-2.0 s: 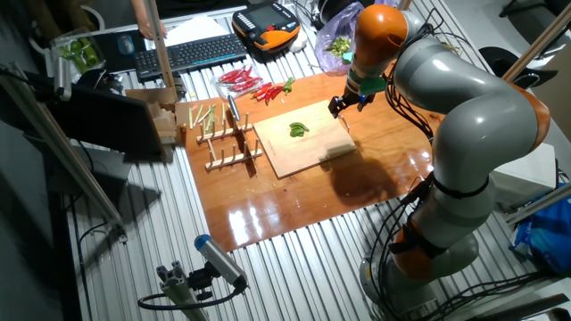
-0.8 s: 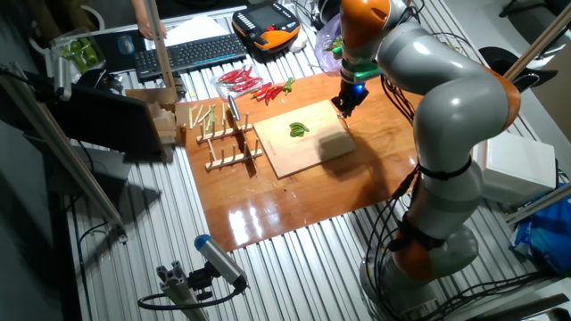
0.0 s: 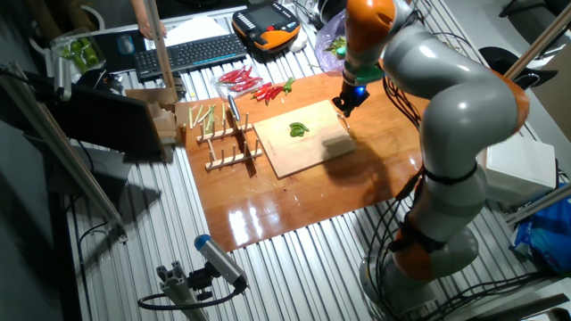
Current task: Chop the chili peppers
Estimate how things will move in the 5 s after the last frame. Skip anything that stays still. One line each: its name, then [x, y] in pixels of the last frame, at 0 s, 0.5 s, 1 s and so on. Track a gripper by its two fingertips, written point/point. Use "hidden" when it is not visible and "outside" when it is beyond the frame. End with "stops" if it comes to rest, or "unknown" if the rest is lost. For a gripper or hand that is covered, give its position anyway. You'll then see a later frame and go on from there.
gripper: [343, 116]/[343, 116] [343, 116]/[343, 116] [342, 116]/[342, 116] [335, 108]/[335, 108] [318, 98]/[318, 98] [304, 111]/[304, 111] [289, 116]/[289, 116] [275, 119]/[275, 119] [266, 121]/[266, 121] [253, 112]/[254, 112] [242, 112]/[245, 111]

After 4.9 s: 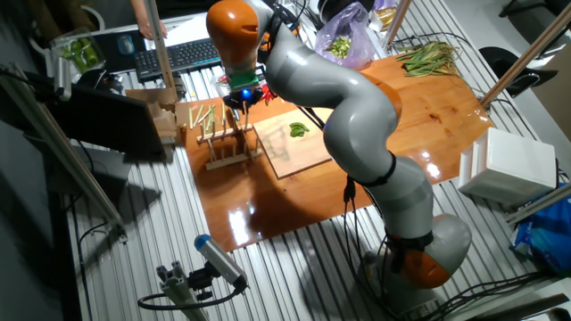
steel kitchen knife: [239, 129] [239, 129] [239, 129] [239, 129] [240, 129] [242, 129] [245, 127] [248, 124] [250, 118] [251, 113] [251, 112]
gripper: [242, 112]/[245, 112] [235, 119]/[242, 118] [233, 124]/[241, 122] [233, 128]/[241, 127] [236, 130]/[244, 128] [239, 130]/[242, 129] [241, 129]/[242, 129] [246, 120]/[246, 120] [248, 115]/[248, 115] [248, 105]/[248, 105] [248, 104]/[249, 104]

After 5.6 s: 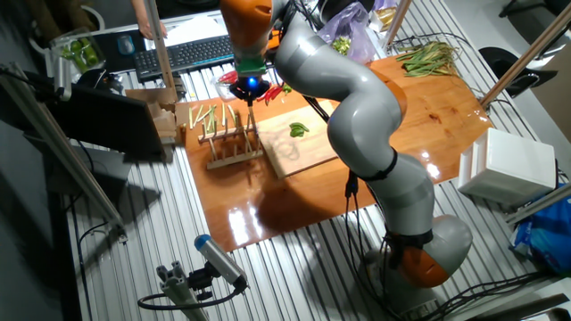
steel kitchen knife: [252, 110] [259, 108] [276, 109] [292, 110] [303, 110] [307, 109] [306, 111] [303, 117] [299, 125] stops
gripper: [248, 104]/[249, 104] [256, 102]/[257, 102] [271, 101]/[271, 101] [285, 102]/[286, 102] [300, 103]/[300, 103] [301, 102]/[302, 102] [301, 102]/[301, 102] [297, 110]/[298, 110] [294, 117]/[294, 117] stops

